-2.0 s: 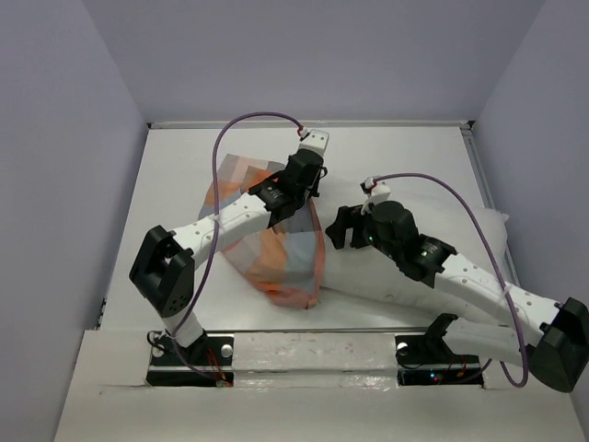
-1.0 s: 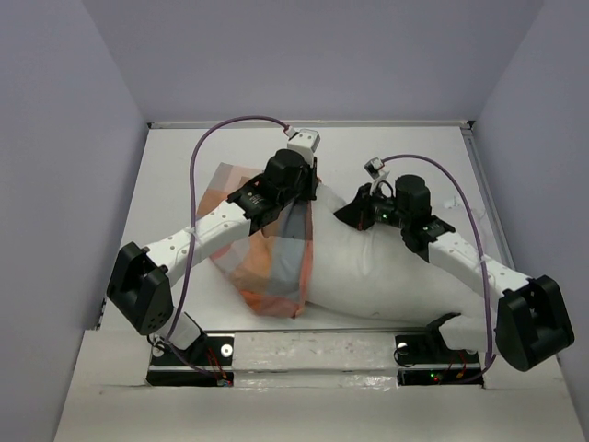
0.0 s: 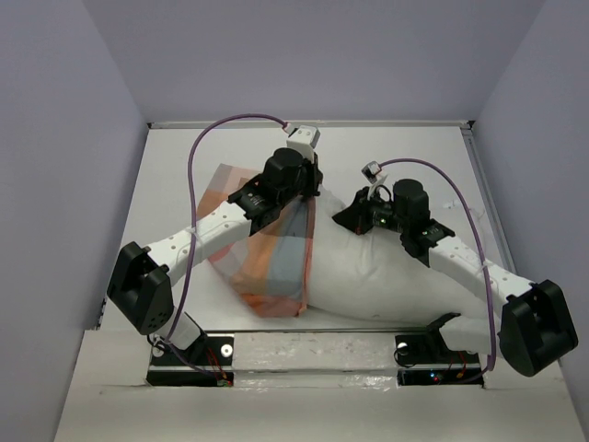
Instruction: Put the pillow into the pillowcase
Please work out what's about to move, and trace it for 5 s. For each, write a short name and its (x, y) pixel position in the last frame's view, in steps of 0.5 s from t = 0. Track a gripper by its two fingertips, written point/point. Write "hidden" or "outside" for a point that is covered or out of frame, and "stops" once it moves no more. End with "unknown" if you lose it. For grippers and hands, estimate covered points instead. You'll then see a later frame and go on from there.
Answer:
white pillow: (375, 258) (370, 253) (358, 243) (370, 244) (372, 239) (369, 238) (367, 237) (344, 259) (258, 290) (335, 253) (337, 249)
orange and gray plaid pillowcase: (260, 239) (257, 234) (258, 225) (264, 218) (262, 204) (261, 202) (261, 200) (244, 200) (173, 193) (225, 192) (235, 187)
robot's left gripper: (322, 175)/(322, 175) (331, 180)/(331, 180) (336, 179)/(336, 179) (341, 186)/(341, 186) (323, 181)/(352, 189) (263, 258)/(286, 257) (248, 247)/(270, 239) (253, 225)/(253, 225) (224, 151)/(242, 149) (280, 172)/(310, 174) (241, 181)/(271, 182)
robot's right gripper: (331, 219)/(331, 219) (325, 205)/(325, 205) (305, 200)/(305, 200) (324, 190)/(324, 190) (329, 166)/(343, 173) (311, 227)/(334, 217) (329, 265)/(359, 250) (332, 261)/(332, 261) (282, 235)/(282, 235) (343, 188)/(361, 191) (318, 227)/(318, 226)

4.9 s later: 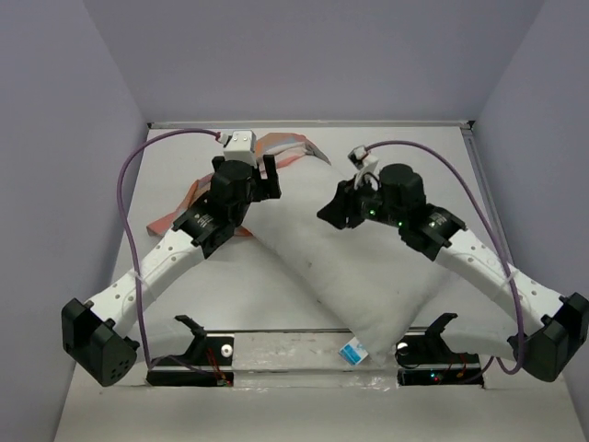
white pillow: (337, 249) (337, 249) (337, 249) (337, 249) (340, 249) (353, 249) (367, 239) (383, 233) stops
orange and gray plaid pillowcase: (235, 187) (235, 187) (235, 187) (235, 187) (235, 187) (241, 190) (266, 192) (273, 212) stops
robot's left gripper: (244, 175)/(276, 175) (227, 188)/(255, 188) (226, 190)/(240, 190) (219, 187)/(238, 186) (237, 182)/(237, 182) (276, 201)/(276, 201) (295, 210)/(295, 210) (322, 227)/(326, 228) (235, 223)/(261, 216) (201, 257)/(221, 242) (204, 246)/(204, 246)
robot's right gripper: (321, 208)/(328, 204) (326, 226)/(333, 224) (351, 219)/(351, 219) (336, 229)/(347, 225) (304, 230)/(325, 215) (289, 222)/(303, 214) (330, 197)/(330, 197) (331, 205)/(331, 205) (353, 194)/(353, 194) (351, 198)/(351, 198) (349, 202)/(349, 202)

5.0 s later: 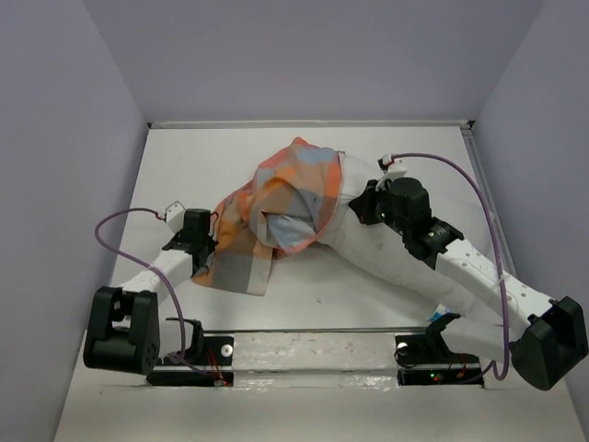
white pillow: (387, 232) (387, 233) (387, 233) (386, 233) (386, 234) (386, 235) (386, 235) (386, 235) (392, 227) (368, 233) (338, 213)
orange and gray plaid pillowcase: (271, 215) (266, 217) (265, 217) (265, 215) (258, 206) (243, 194) (237, 188) (237, 188) (249, 196) (254, 215) (242, 252)
robot's left gripper: (204, 246)/(204, 246) (172, 173)/(172, 173) (186, 245)/(204, 226) (202, 237)/(202, 237) (172, 174)/(175, 173) (239, 159)/(270, 158) (296, 249)/(328, 259) (279, 247)/(301, 253) (338, 254)/(338, 254) (330, 252)/(330, 252) (332, 274)/(356, 288)
robot's right gripper: (349, 202)/(349, 202) (347, 205)/(347, 205) (346, 206)/(346, 206) (345, 207)/(345, 207) (345, 209)/(345, 209) (340, 209)/(340, 209) (342, 206)/(342, 206) (343, 205)/(343, 205) (354, 191)/(354, 191) (342, 186)/(342, 186) (313, 205)/(313, 205)

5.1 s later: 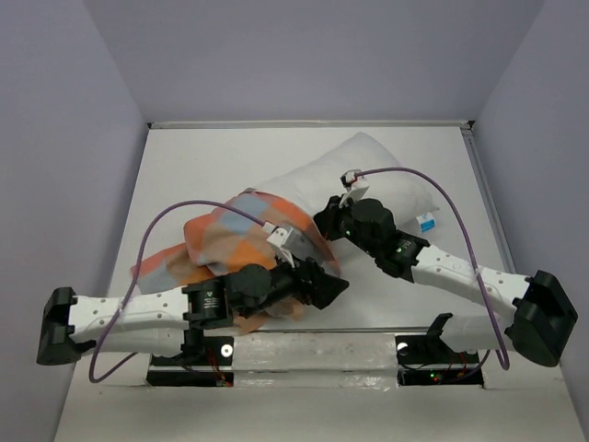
white pillow: (331, 207) (333, 214) (332, 214) (336, 256) (337, 255) (337, 255) (337, 255) (337, 258) (339, 260) (351, 260) (354, 249)
orange and gray plaid pillowcase: (239, 261) (247, 272) (244, 273) (224, 221) (225, 220) (225, 220) (225, 220) (230, 203) (252, 181) (267, 174) (276, 170)
robot's left gripper: (324, 268)/(347, 281) (244, 204)/(275, 199) (264, 197)/(268, 197) (275, 187)/(287, 188) (275, 164)/(297, 168) (280, 176)/(290, 179) (289, 170)/(289, 170) (306, 166)/(306, 166) (332, 184)/(332, 184) (335, 202)/(335, 202) (339, 213)/(367, 219)
robot's right gripper: (312, 214)/(314, 213) (334, 204)/(359, 199) (351, 216)/(351, 216) (319, 274)/(335, 263) (329, 200)/(348, 191) (321, 196)/(336, 184) (309, 207)/(319, 199) (306, 209)/(306, 209) (295, 208)/(295, 208) (318, 205)/(318, 205) (337, 183)/(337, 183)

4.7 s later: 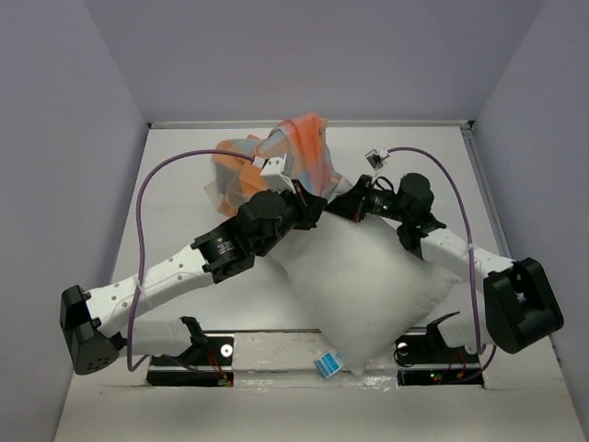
white pillow: (354, 259) (354, 243) (354, 236) (354, 234) (360, 225) (350, 214) (339, 203) (332, 202) (329, 210) (325, 238) (325, 238)
orange and gray plaid pillowcase: (274, 170) (277, 169) (279, 168) (278, 166) (274, 166) (252, 187) (230, 209) (223, 220) (221, 223) (208, 215) (208, 215)
robot's left gripper: (326, 201)/(326, 201) (321, 222)/(351, 230) (236, 248)/(266, 244) (261, 220)/(281, 221) (288, 216)/(288, 216) (315, 207)/(315, 207) (313, 245)/(319, 247) (292, 193)/(315, 204) (274, 179)/(306, 184) (262, 165)/(289, 173) (275, 167)/(278, 168)
robot's right gripper: (324, 202)/(324, 202) (350, 173)/(353, 174) (323, 192)/(342, 184) (307, 212)/(335, 196) (329, 185)/(329, 185) (332, 173)/(332, 173) (309, 184)/(309, 184) (333, 173)/(362, 172) (348, 209)/(348, 209) (337, 228)/(337, 228) (332, 226)/(342, 224)

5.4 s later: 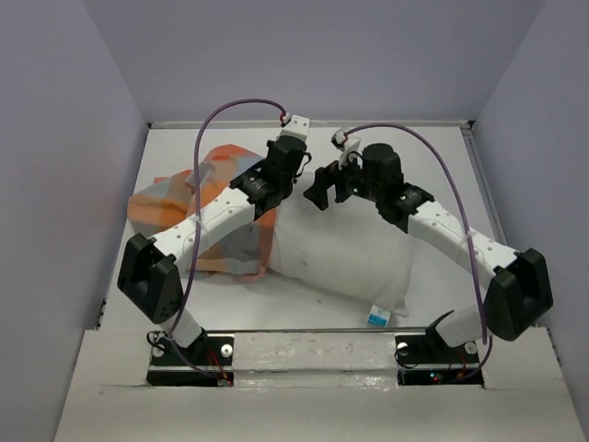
white pillow: (325, 238) (326, 243) (331, 249) (330, 238) (329, 230) (329, 231) (319, 238) (281, 267) (311, 237) stops
orange and gray plaid pillowcase: (208, 213) (220, 206) (239, 193) (242, 182) (245, 173) (247, 173) (237, 181) (175, 225) (207, 179) (218, 168) (218, 168)
robot's left gripper: (282, 161)/(282, 161) (304, 173)/(304, 173) (330, 197)/(330, 197) (334, 196)/(356, 198) (233, 199)/(258, 191) (223, 202)/(241, 188) (221, 175)/(221, 175) (184, 143)/(211, 133) (238, 157)/(271, 155) (232, 168)/(264, 174) (240, 162)/(251, 164)
robot's right gripper: (304, 194)/(325, 177) (300, 214)/(300, 214) (307, 202)/(307, 202) (315, 193)/(318, 193) (302, 219)/(325, 206) (318, 256)/(327, 250) (310, 255)/(310, 255) (315, 227)/(315, 227) (358, 177)/(377, 182) (323, 202)/(340, 194) (308, 224)/(323, 214)

